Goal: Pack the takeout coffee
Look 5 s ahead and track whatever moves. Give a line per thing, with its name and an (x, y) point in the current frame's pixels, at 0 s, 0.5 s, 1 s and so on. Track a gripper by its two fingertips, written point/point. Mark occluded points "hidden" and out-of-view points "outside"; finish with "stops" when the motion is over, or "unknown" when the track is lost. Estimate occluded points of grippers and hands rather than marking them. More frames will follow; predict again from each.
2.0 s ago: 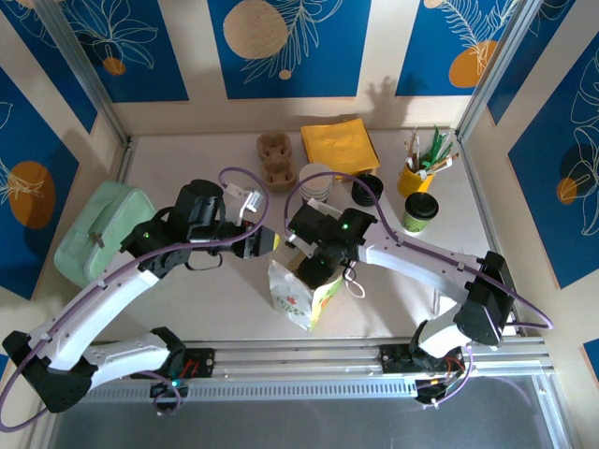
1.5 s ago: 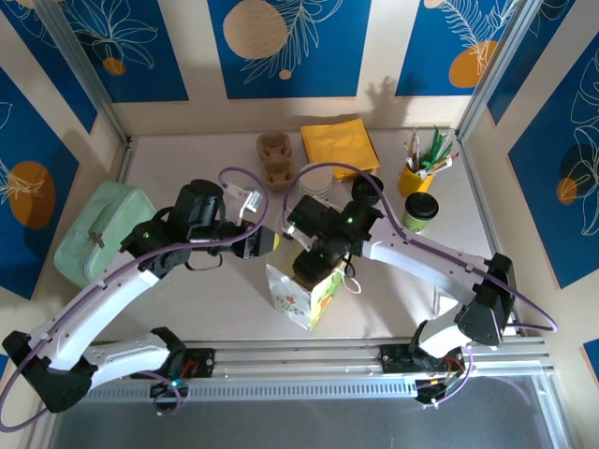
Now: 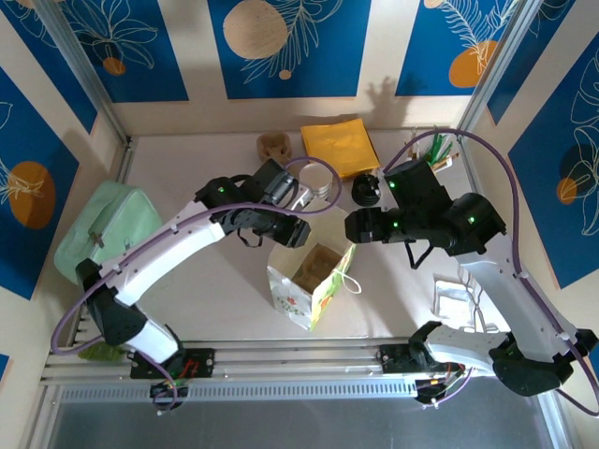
white printed paper bag: (311, 264) (305, 257) (296, 246) (295, 246) (290, 249) (293, 253) (297, 254) (290, 248) (288, 244) (314, 251) (327, 250)
brown pulp cup carrier: (315, 269) (303, 264) (287, 253) (288, 248) (282, 249) (284, 255) (287, 258) (283, 254) (276, 253) (312, 258) (318, 263)
robot's left gripper: (289, 229)/(303, 236) (293, 229)/(293, 229) (278, 219)/(278, 219) (277, 221)/(277, 221) (273, 228)/(273, 229) (277, 230)/(277, 230) (274, 242)/(274, 242) (264, 234)/(265, 234) (263, 228)/(263, 228) (287, 232)/(287, 232) (301, 232)/(301, 232)
robot's right gripper: (351, 228)/(378, 225) (351, 227)/(376, 226) (352, 224)/(376, 224) (352, 225)/(376, 226) (341, 234)/(362, 239) (320, 247)/(341, 250) (328, 258)/(347, 260) (330, 250)/(353, 249) (343, 239)/(367, 240) (348, 235)/(372, 237) (357, 238)/(380, 240)

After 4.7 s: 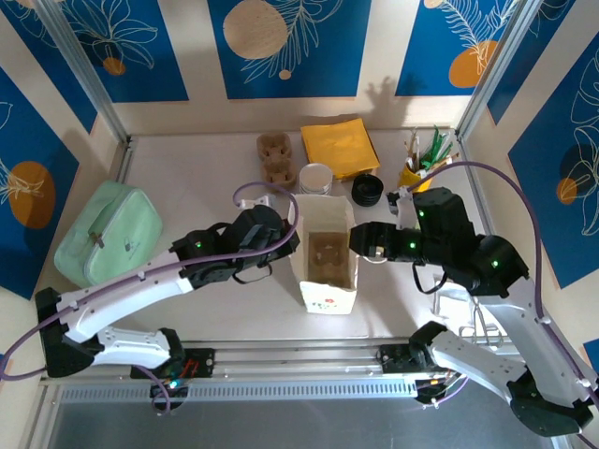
white printed paper bag: (324, 254) (327, 248) (319, 239) (312, 232) stops
brown pulp cup carrier: (328, 260) (314, 263) (312, 254) (310, 246) stops
robot's left gripper: (294, 234)/(295, 234) (299, 231)/(300, 231) (288, 220)/(288, 220) (282, 214)/(282, 214) (282, 209)/(284, 209) (271, 202)/(286, 199) (222, 197)/(252, 196) (194, 219)/(231, 220) stops
robot's right gripper: (350, 236)/(374, 238) (356, 239)/(379, 241) (357, 238)/(380, 241) (354, 239)/(377, 241) (353, 237)/(377, 240) (364, 228)/(390, 232) (402, 206)/(434, 216) (407, 203)/(441, 213) (411, 201)/(443, 210) (411, 198)/(440, 207) (411, 199)/(438, 207)

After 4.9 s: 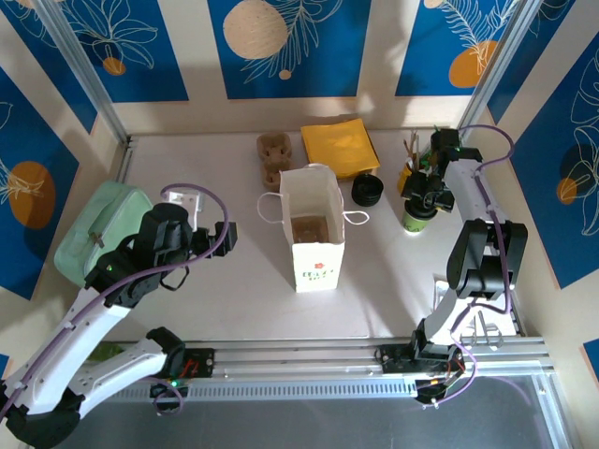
green coffee cup with black lid: (419, 212) (418, 212) (412, 217) (399, 226) (391, 234) (390, 238) stops
robot's right gripper: (412, 199)/(438, 207) (412, 200)/(437, 208) (405, 205)/(430, 211) (390, 213)/(416, 218) (383, 222)/(409, 226) (381, 229)/(408, 232) stops

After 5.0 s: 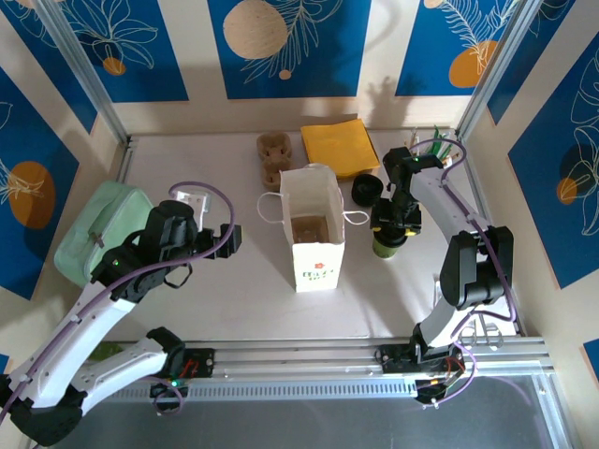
green coffee cup with black lid: (388, 239) (383, 229) (381, 213) (377, 190) (340, 179) (320, 195) (313, 216) (317, 225) (322, 226) (320, 224) (317, 226)
robot's left gripper: (198, 223)/(235, 228) (200, 224)/(236, 229) (203, 225)/(238, 229) (207, 225)/(242, 228) (211, 227)/(244, 230) (217, 229)/(249, 232) (235, 235)/(261, 241) (269, 245)/(286, 254) (291, 254)/(304, 266) (307, 260)/(319, 272) (281, 248)/(295, 264)
robot's right gripper: (380, 231)/(405, 233) (372, 225)/(397, 226) (374, 210)/(401, 210) (379, 189)/(409, 189) (336, 168)/(366, 166) (302, 198)/(330, 192) (301, 213)/(329, 207) (307, 225)/(334, 218) (314, 224)/(341, 217) (312, 221)/(338, 214) (306, 225)/(332, 216)

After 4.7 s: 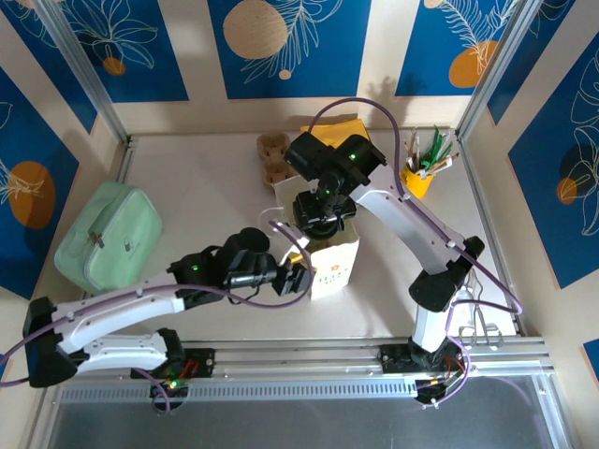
green coffee cup with black lid: (319, 224) (315, 228) (316, 232) (319, 236) (320, 239) (321, 240) (321, 242) (321, 244) (321, 247) (323, 249) (325, 251)
robot's left gripper: (303, 256)/(316, 270) (273, 249)/(287, 265) (257, 244)/(279, 264) (241, 236)/(269, 256) (211, 230)/(249, 246) (212, 230)/(249, 246) (213, 231)/(250, 246) (213, 233)/(250, 249) stops
robot's right gripper: (309, 222)/(335, 215) (305, 226)/(330, 217) (306, 232)/(331, 223) (311, 237)/(335, 228) (311, 237)/(335, 228) (311, 241)/(335, 231) (314, 244)/(337, 235) (311, 245)/(334, 236) (310, 249)/(332, 240) (313, 250)/(334, 241) (314, 252)/(336, 242)

